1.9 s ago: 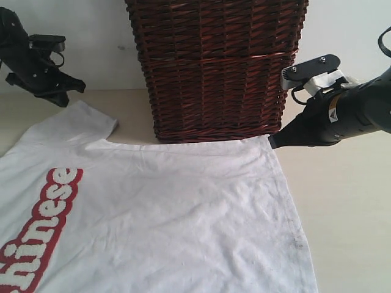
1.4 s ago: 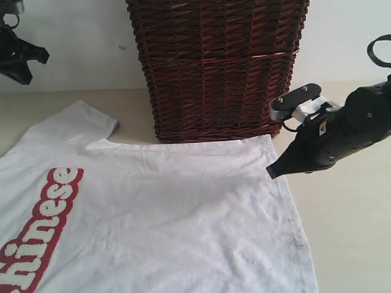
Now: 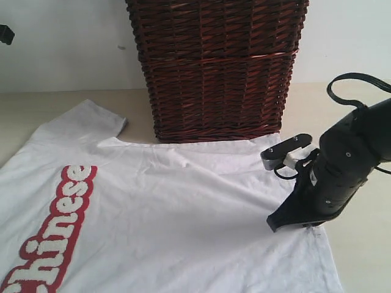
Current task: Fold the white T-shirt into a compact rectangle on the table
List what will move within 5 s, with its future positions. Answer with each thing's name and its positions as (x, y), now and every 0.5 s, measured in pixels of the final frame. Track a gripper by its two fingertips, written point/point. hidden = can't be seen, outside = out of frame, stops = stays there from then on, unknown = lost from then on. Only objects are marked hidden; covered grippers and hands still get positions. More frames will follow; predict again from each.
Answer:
white T-shirt with red lettering: (157, 213) (169, 214) (169, 214) (169, 214) (169, 214) (169, 214) (169, 214) (169, 214) (156, 210) (152, 208) (152, 208)
robot's left gripper: outside (24, 77)/(26, 78) (20, 149)/(34, 164) (12, 176)/(11, 203) (1, 172)/outside outside/(14, 181) outside/(26, 193) (6, 175)/(32, 190) (16, 151)/(17, 151) (6, 126)/(19, 130) outside/(13, 169)
robot's right gripper: (300, 223)/(300, 223) (329, 203)/(329, 203) (331, 198)/(332, 197) (330, 198)/(330, 198) (330, 198)/(330, 198) (330, 198)/(330, 198) (329, 198)/(330, 198) (329, 197)/(329, 197) (328, 197)/(329, 197) (328, 197)/(328, 197) (313, 195)/(313, 195)

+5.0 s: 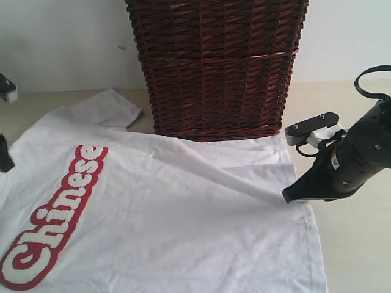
white T-shirt with red lettering: (152, 208) (152, 208) (152, 208) (152, 208) (152, 208) (152, 208) (152, 208) (148, 207) (149, 208) (158, 212) (164, 214)
robot's left gripper: outside/(13, 169) outside outside (8, 148)/(3, 188) outside (10, 148)/(6, 191) (8, 137)/(35, 163) (19, 166)/(23, 169) (63, 159)/(69, 173) (85, 182)/(92, 206) (99, 178)/(105, 203)

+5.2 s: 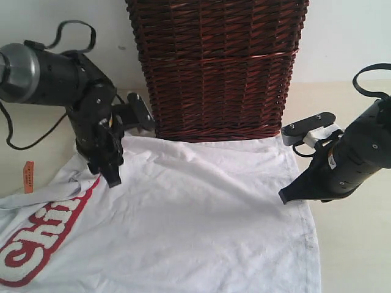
white T-shirt with red lettering: (164, 214) (164, 214) (164, 214) (154, 211) (147, 209) stops
robot's left gripper: (100, 151)/(109, 174) (67, 131)/(90, 138) (100, 136)/(104, 137) (8, 100)/(10, 101) outside outside outside/(6, 190) outside outside outside/(1, 196) outside

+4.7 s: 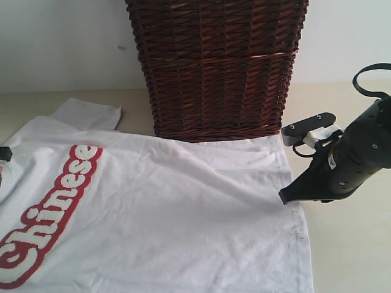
white T-shirt with red lettering: (147, 209) (143, 208) (143, 208) (143, 208) (169, 211) stops
robot's left gripper: outside outside outside outside/(1, 113) (3, 118)/(16, 138) outside outside outside outside outside outside
robot's right gripper: (309, 196)/(309, 196) (309, 196)/(309, 196) (306, 194)/(307, 194) (256, 259)/(257, 259) (316, 229)/(316, 229) stops

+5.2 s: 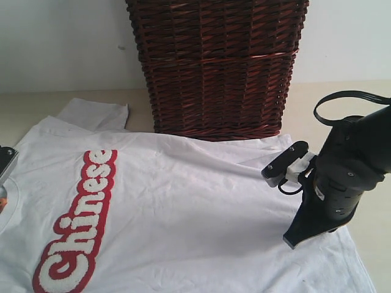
robot's right gripper: (314, 227)/(315, 227) (314, 227)/(315, 227) (314, 227)/(315, 227) (314, 227)/(315, 227) (314, 227)/(315, 227) (312, 226)/(312, 225) (303, 221)/(303, 221) (305, 217)/(340, 188) (301, 178)/(345, 138) (295, 200)/(308, 137) (315, 205)/(309, 142)

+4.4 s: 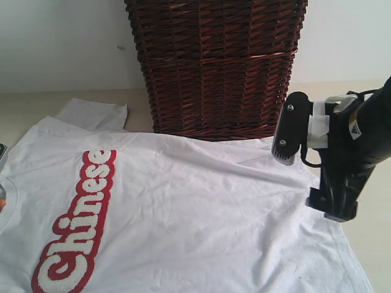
robot's right gripper: (308, 207)/(318, 142) (318, 216)/(310, 151) (267, 169)/(294, 118) (281, 187)/(292, 130) (318, 194)/(316, 147) (322, 225)/(307, 179) (320, 229)/(307, 183) (315, 226)/(304, 180) (315, 226)/(304, 180) (314, 226)/(305, 180) (315, 221)/(309, 189)

